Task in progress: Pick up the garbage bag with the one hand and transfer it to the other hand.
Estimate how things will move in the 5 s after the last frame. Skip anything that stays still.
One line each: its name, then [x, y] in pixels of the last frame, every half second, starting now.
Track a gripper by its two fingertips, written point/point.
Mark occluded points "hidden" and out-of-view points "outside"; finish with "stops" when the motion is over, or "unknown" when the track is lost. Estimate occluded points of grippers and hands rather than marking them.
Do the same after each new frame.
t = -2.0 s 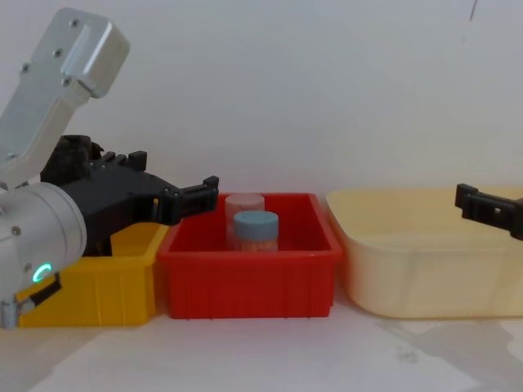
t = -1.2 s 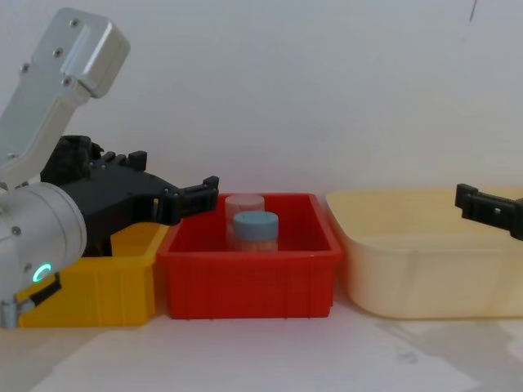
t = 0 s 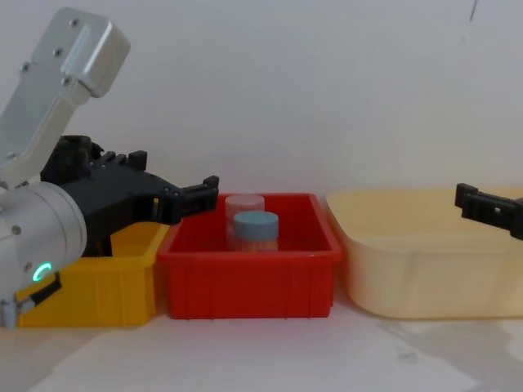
robot's left gripper: [154, 153]/[222, 180] [150, 112]/[220, 137] [93, 90]/[165, 113] [25, 104]/[100, 124] [9, 116]/[84, 129] [3, 127]/[77, 132] [20, 135]/[90, 136] [36, 148]/[103, 151] [22, 160]/[90, 165] [17, 164]/[85, 170] [16, 166]/[84, 171]
robot's right gripper: [462, 188]/outside [443, 144]/[518, 138] [372, 104]/[444, 100] [304, 118]/[375, 113] [263, 115]/[335, 111] [246, 108]/[319, 103] [250, 115]/[323, 112] [249, 120]/[321, 118] [251, 122]/[322, 121] [245, 129]/[314, 125] [238, 169]/[303, 160]

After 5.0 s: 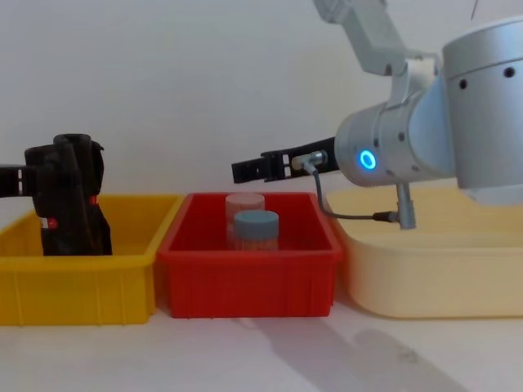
robot's left gripper: [16, 166]/[84, 171] [16, 166]/[84, 172] [16, 166]/[84, 171] [16, 166]/[84, 171] [16, 166]/[84, 171] [16, 166]/[84, 171] [16, 166]/[84, 171] [22, 166]/[79, 171] [34, 167]/[66, 170] [36, 167]/[63, 170] [37, 168]/[61, 170]
robot's right gripper: [238, 169]/[303, 160] [235, 185]/[297, 175] [233, 197]/[293, 185] [229, 212]/[288, 200] [227, 222]/[286, 209] [228, 226]/[283, 214] [235, 226]/[274, 217] stops

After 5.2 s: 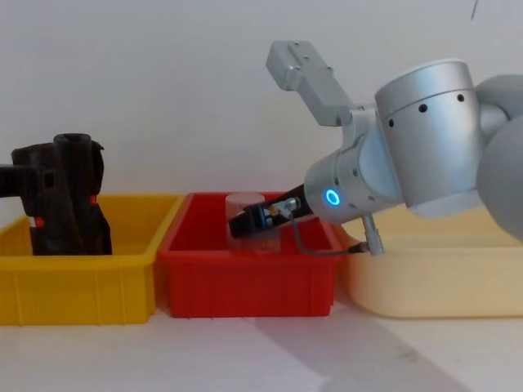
black garbage bag roll: [54, 222] [54, 222] [63, 190] [97, 113] [145, 69] [212, 57] [270, 59] [289, 76] [293, 81] stops
toothpick jar with blue lid: [258, 250] [258, 250] [263, 229] [281, 155] [334, 105] [417, 103] [498, 127] [511, 193] [519, 243] [521, 245] [521, 245]
robot's left gripper: [38, 168]/[61, 170] [38, 167]/[61, 170] [42, 136]/[67, 137] [73, 52]/[97, 53] [121, 3]/[144, 5] outside [257, 1]/[276, 1] [281, 21]/[299, 22] [287, 28]/[305, 29] stops
robot's right gripper: [235, 226]/[274, 217] [236, 226]/[274, 217] [241, 205]/[280, 197] [255, 126]/[295, 120] [310, 75]/[351, 68] [398, 78]/[441, 68] [475, 103]/[521, 92] [487, 124]/outside [479, 130]/outside [450, 120]/[519, 107] [405, 113]/[469, 101]

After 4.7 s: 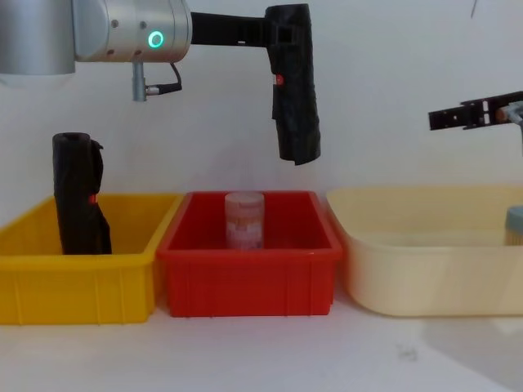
robot's right gripper: [433, 117]/[500, 104] [384, 112]/[446, 100] [317, 115]/[373, 102] [251, 123]/[306, 106] [250, 121]/[309, 102] [276, 117]/[336, 93] [273, 117]/[332, 93] [271, 117]/[329, 97] [280, 114]/[321, 101] [284, 112]/[316, 102] [284, 112]/[317, 102]

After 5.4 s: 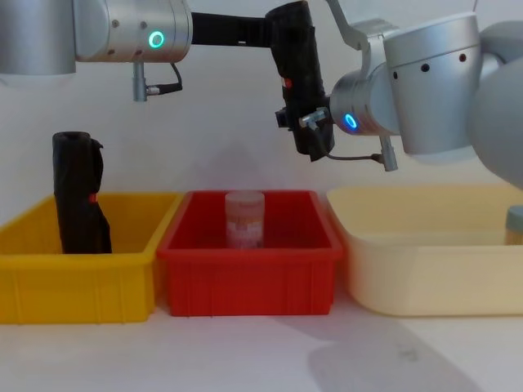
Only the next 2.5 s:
black garbage bag roll: [302, 81] [326, 72] [389, 69] [451, 189] [480, 240] [483, 241]
robot's right gripper: [285, 112]/[317, 103] [310, 103]/[343, 94] [374, 99]/[408, 91] [402, 107]/[458, 94] [411, 109]/[474, 95] [414, 110]/[477, 96]

